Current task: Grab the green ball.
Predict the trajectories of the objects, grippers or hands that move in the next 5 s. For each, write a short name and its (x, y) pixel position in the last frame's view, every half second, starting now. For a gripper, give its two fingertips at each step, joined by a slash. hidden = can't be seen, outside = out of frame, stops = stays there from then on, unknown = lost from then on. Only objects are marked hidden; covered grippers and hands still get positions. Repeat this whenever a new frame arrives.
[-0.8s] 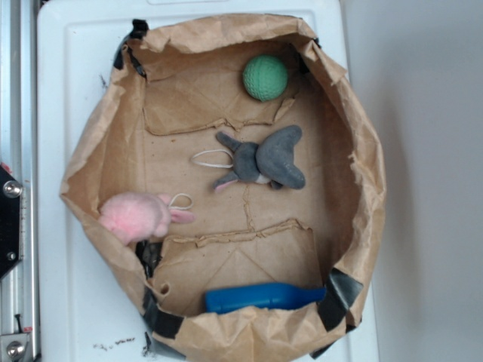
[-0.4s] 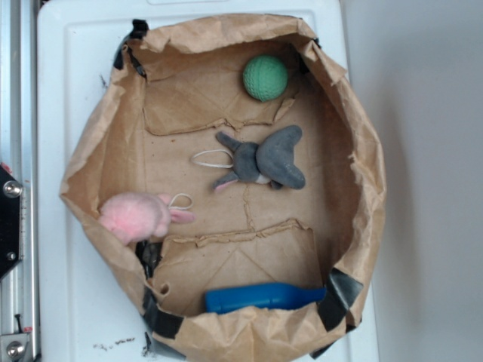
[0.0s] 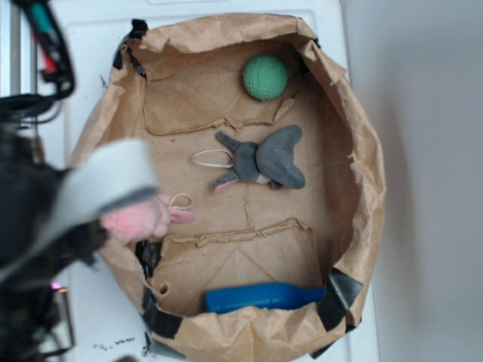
gray plush bunny: (263, 159) (263, 159) (263, 159) (263, 159) (263, 159) (263, 159) (268, 158) (274, 156) (281, 153) (287, 151) (282, 158)
black robot gripper: (30, 185)/(49, 294) (188, 170)/(230, 279) (202, 170)/(249, 277) (218, 168)/(269, 269) (235, 160)/(287, 254) (256, 97)/(293, 196) (257, 84)/(285, 178) (260, 81)/(292, 174) (263, 77)/(298, 170) (265, 73)/(304, 165) (260, 71)/(298, 155)

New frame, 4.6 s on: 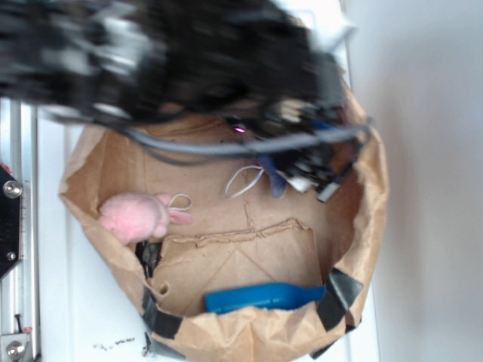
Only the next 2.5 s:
gray plush bunny: (288, 151) (280, 160) (272, 170) (264, 179) (263, 177) (263, 174)
black robot gripper: (266, 72)/(306, 164) (258, 70)/(296, 152) (251, 68)/(286, 140) (239, 68)/(273, 132) (248, 82)/(276, 149) (262, 104)/(282, 175)

